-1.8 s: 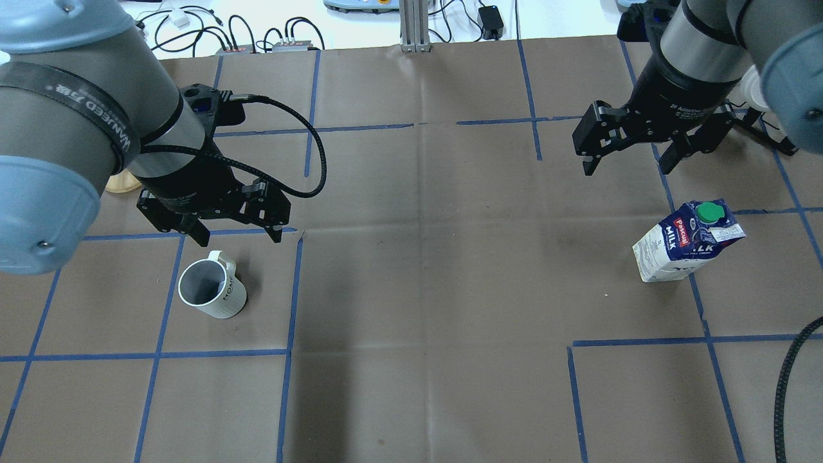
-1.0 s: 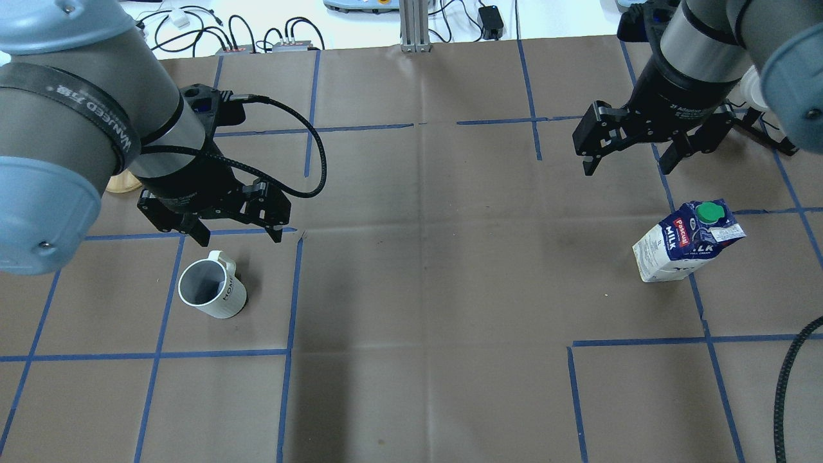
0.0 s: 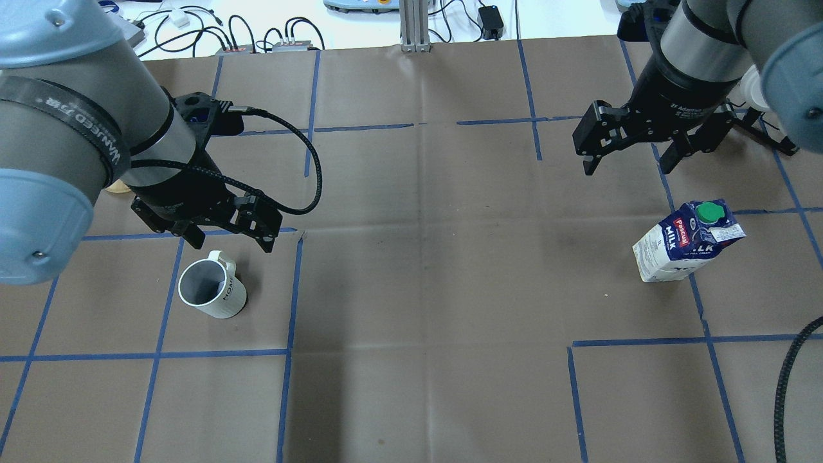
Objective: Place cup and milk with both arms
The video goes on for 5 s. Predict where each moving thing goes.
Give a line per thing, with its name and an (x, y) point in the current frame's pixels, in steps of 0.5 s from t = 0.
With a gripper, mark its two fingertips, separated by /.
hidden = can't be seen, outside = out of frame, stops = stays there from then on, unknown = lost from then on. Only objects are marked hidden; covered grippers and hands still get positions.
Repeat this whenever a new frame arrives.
white mug: (213, 286) (213, 286) (213, 286) (213, 286) (213, 286) (213, 285) (212, 281) (245, 242) (298, 211) (343, 186) (388, 162)
robot's left gripper: (205, 243)/(268, 246) (169, 255)/(227, 259) (142, 275)/(193, 280) (154, 280)/(201, 284) (164, 287)/(207, 290) (180, 294)/(200, 295) (189, 285)/(191, 285) (218, 244)/(220, 244) (274, 212)/(276, 212) (340, 171)/(342, 171) (374, 162)/(376, 162)

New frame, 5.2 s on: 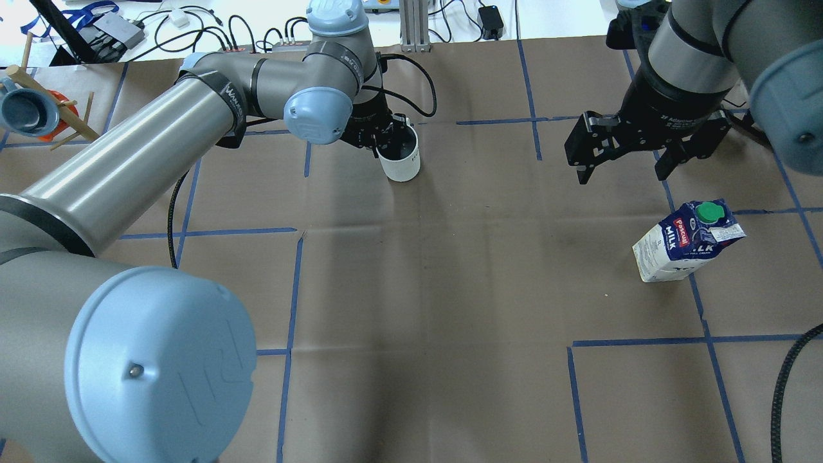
blue and white milk carton: (684, 242) (684, 242) (684, 242) (684, 242) (684, 242) (684, 242) (684, 242) (684, 241) (683, 223) (676, 190) (620, 157)
robot's left gripper: (377, 154)/(379, 154) (376, 154)/(379, 153) (366, 152)/(385, 150) (334, 140)/(382, 134) (251, 163)/(317, 162) (168, 220)/(245, 213) (162, 228)/(238, 219) (164, 232)/(240, 224) (173, 260)/(247, 253) (168, 269)/(243, 262) (166, 266)/(241, 258)
robot's right gripper: (584, 177)/(656, 174) (585, 178)/(656, 175) (592, 178)/(662, 172) (627, 179)/(698, 172) (724, 206)/(792, 197) (705, 217)/(767, 212) (676, 218)/(730, 216) (675, 220)/(723, 219) (685, 210)/(719, 209) (686, 176)/(719, 173) (656, 132)/(691, 129)

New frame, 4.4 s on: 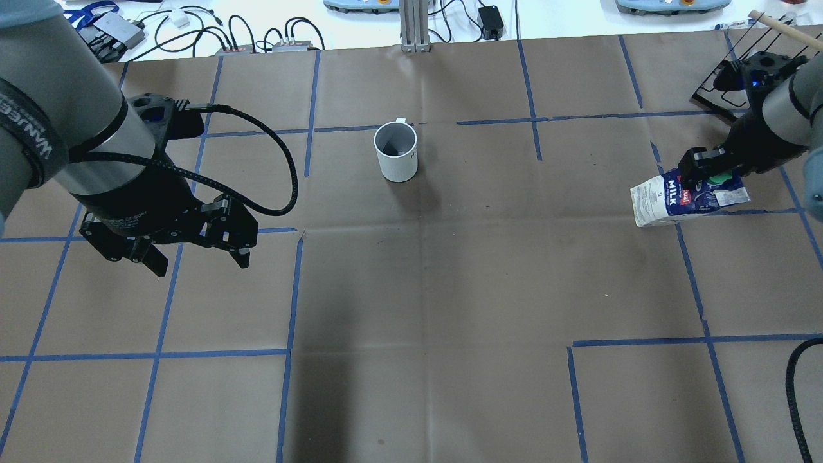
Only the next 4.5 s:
blue and white milk carton: (685, 195) (630, 162) (574, 129) (498, 117) (464, 126) (448, 127) stops
robot's left gripper: (169, 269)/(244, 262) (166, 266)/(241, 258) (164, 262)/(240, 254) (158, 242)/(235, 236) (159, 215)/(235, 209) (149, 197)/(227, 196) (146, 200)/(225, 199) (145, 209)/(225, 207) (145, 208)/(224, 206) (137, 206)/(215, 202)
robot's right gripper: (687, 182)/(720, 179) (665, 141)/(700, 138) (592, 97)/(626, 96) (492, 93)/(523, 94) (449, 108)/(476, 111) (436, 107)/(468, 111) (439, 96)/(489, 97) (541, 111)/(599, 105) (592, 164)/(661, 162) (582, 177)/(653, 181)

